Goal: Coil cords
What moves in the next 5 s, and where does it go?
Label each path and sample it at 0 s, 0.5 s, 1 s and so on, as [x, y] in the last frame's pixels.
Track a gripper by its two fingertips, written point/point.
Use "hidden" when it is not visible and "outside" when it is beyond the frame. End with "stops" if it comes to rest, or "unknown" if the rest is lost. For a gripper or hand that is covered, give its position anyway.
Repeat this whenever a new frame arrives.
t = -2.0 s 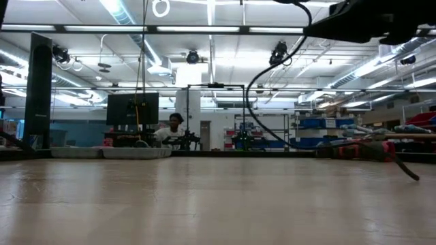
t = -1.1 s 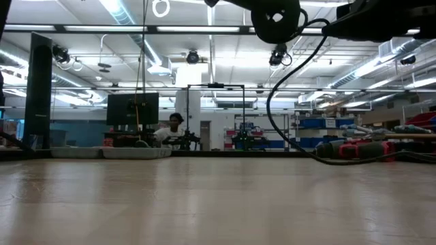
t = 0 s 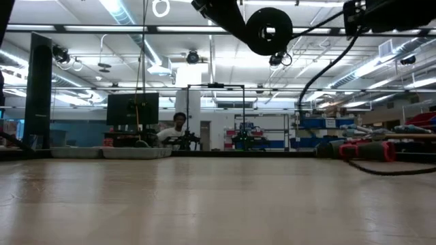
black cord spool: [269, 31] [280, 35] [293, 49] [300, 49] [302, 46] [308, 36] [313, 26] [317, 14] [315, 11] [315, 8] [317, 5]
black cord: [319, 113] [323, 96] [323, 100] [328, 104] [325, 113] [314, 119] [303, 119] [326, 122] [338, 117] [341, 113] [347, 107]
robot's left gripper: [248, 42]/[248, 42] [260, 40]/[260, 40] [274, 58]/[274, 58] [278, 60]/[278, 60] [282, 54]/[282, 54] [287, 45]/[287, 45] [293, 36]/[293, 36] [303, 23]/[303, 23] stops
robot's right gripper: [363, 21]/[363, 21] outside [365, 19]/[364, 19] [352, 17]/[352, 18] [334, 18]/[334, 18] [294, 25]/[294, 25] [284, 22]/[282, 22] [287, 19]/[282, 21] [293, 26]/[282, 32] [295, 18]/[285, 24] [299, 14]/[289, 21]

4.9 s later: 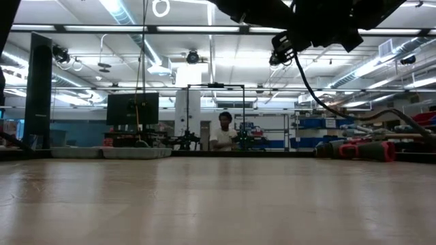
black cord spool: [317, 5] [320, 3] [321, 3] [319, 3] [318, 2] [316, 1] [315, 1] [305, 5] [292, 11] [281, 18] [274, 28]
black cord: [344, 110] [358, 96] [356, 97] [354, 97] [352, 100] [347, 104] [342, 108] [345, 110] [349, 111] [354, 111] [358, 108]
robot's left gripper: [303, 26]/[303, 26] [309, 8]/[309, 8] [309, 5]/[309, 5] [305, 7]/[305, 7] outside outside outside [302, 3]/[302, 3] [278, 9]/[278, 9] [262, 29]/[262, 29] [254, 39]/[254, 39]
robot's right gripper: [299, 18]/[289, 25] outside/[297, 8] [313, 20]/[305, 27] [327, 65]/[321, 72] [332, 81]/[326, 88] [332, 77]/[327, 84] [322, 77]/[321, 79] [348, 100]/[348, 101] [356, 117]/[355, 118] [349, 98]/[349, 98] [372, 68]/[372, 68]

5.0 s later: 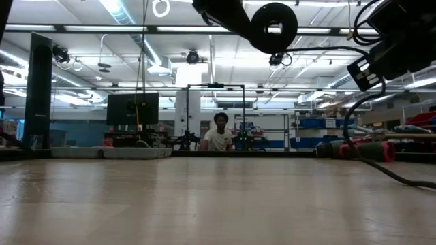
black cord spool: [274, 28] [282, 18] [280, 22] [277, 29] [292, 43] [308, 33] [324, 17] [330, 9] [334, 3] hidden hidden
black cord: [358, 108] [358, 106] [359, 110] [344, 85] [324, 83] [302, 84] [279, 85] [290, 87] [309, 90] [349, 81] [359, 82]
robot's left gripper: [254, 39]/[254, 39] [274, 19]/[274, 19] [263, 33]/[263, 33] [258, 40]/[258, 40] [275, 49]/[275, 49] [284, 50]/[284, 50] [300, 31]/[300, 31] [310, 14]/[310, 14] outside outside outside
robot's right gripper: [372, 68]/[372, 68] [373, 67]/[373, 67] [377, 73]/[377, 73] [360, 49]/[360, 49] [333, 27]/[333, 27] [318, 24]/[318, 24] [302, 8]/[302, 8] [303, 4]/[303, 4] [308, 18]/[306, 19] [317, 28]/[313, 31] [328, 41]/[325, 43]

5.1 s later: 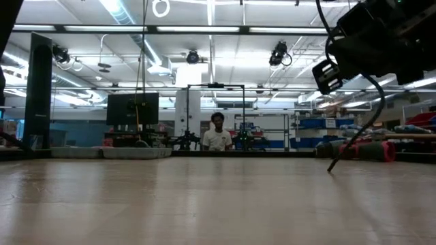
black cord spool: hidden hidden [328, 1] [318, 10] [302, 34] [299, 34] [300, 27] [298, 30] [295, 34] [293, 37] [290, 43]
black cord: [359, 82] [358, 83] [362, 88] [375, 103] [376, 97] [364, 86] [349, 74] [304, 99] [277, 139] [275, 139] [274, 141]
robot's left gripper: outside outside outside [299, 17]/[299, 17] [283, 40]/[283, 40] [282, 37]/[282, 37] [285, 35]/[285, 35] [285, 38]/[285, 38] [283, 40]/[283, 40] [279, 48]/[279, 48] [271, 57]/[271, 57]
robot's right gripper: [333, 46]/[330, 47] [334, 58]/[330, 61] [340, 72]/[339, 72] [363, 81]/[363, 81] [371, 78]/[371, 78] [337, 45]/[336, 46] [332, 25]/[331, 26] [333, 47]/[327, 49] [315, 19]/[310, 23] [296, 18]/[291, 25] [283, 34]/[281, 37]

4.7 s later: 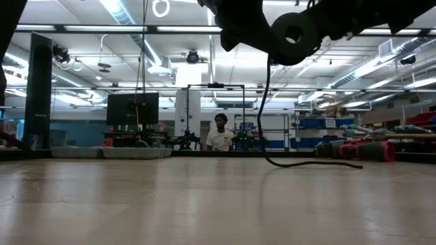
black cord spool: [292, 39] [289, 46] [287, 52] [293, 53] [302, 54] [312, 63] [310, 61] [307, 52] [307, 48] [307, 44] [302, 41]
black cord: [275, 140] [273, 142] [270, 143] [259, 137] [260, 137] [264, 137] [262, 135] [259, 127] [258, 123] [258, 120] [261, 120]
robot's left gripper: [277, 50]/[277, 50] [270, 59]/[270, 59] [264, 62]/[266, 59] [256, 64]/[260, 60] [269, 42]/[274, 35] [280, 63]/[287, 58] [259, 78]/[268, 77] [246, 101]/[256, 101] [246, 102]/[255, 102] [251, 103]/[254, 102] [259, 101]/[259, 101]
robot's right gripper: [287, 25]/[283, 31] [282, 37]/[281, 38] [283, 38]/[283, 38] [287, 40]/[286, 41] [299, 43]/[299, 43] [310, 53]/[310, 54] [310, 50]/[310, 50] [309, 41]/[309, 41] [309, 36]/[309, 37] stops

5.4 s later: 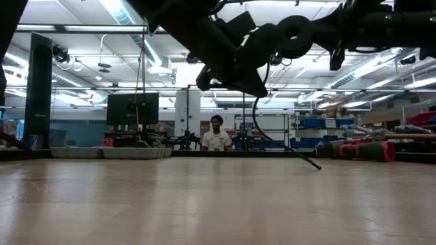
black cord spool: [293, 37] [285, 32] [270, 41] [264, 58] [266, 68] [270, 74] [276, 84] [281, 94] [286, 104] [289, 110] [288, 102]
black cord: [266, 120] [268, 116] [271, 112] [268, 111] [271, 109] [282, 107] [278, 105] [275, 103] [273, 104] [277, 111] [277, 102]
robot's left gripper: [265, 95]/[265, 95] [269, 89]/[269, 89] [274, 80]/[274, 80] [272, 71]/[272, 71] [273, 68]/[273, 68] [279, 62]/[279, 62] [281, 55]/[282, 55] [276, 67]/[277, 67] [254, 86]/[256, 87] [244, 92]/[246, 92] [246, 92]/[251, 89]
robot's right gripper: [298, 30]/[298, 30] [293, 26]/[293, 27] [278, 34]/[278, 34] [270, 49]/[271, 49] [271, 57]/[272, 58] [274, 65]/[274, 65] [278, 68]/[278, 68] [280, 77]/[280, 77] [284, 89]/[284, 89] [287, 97]/[287, 97] [287, 83]/[288, 83]

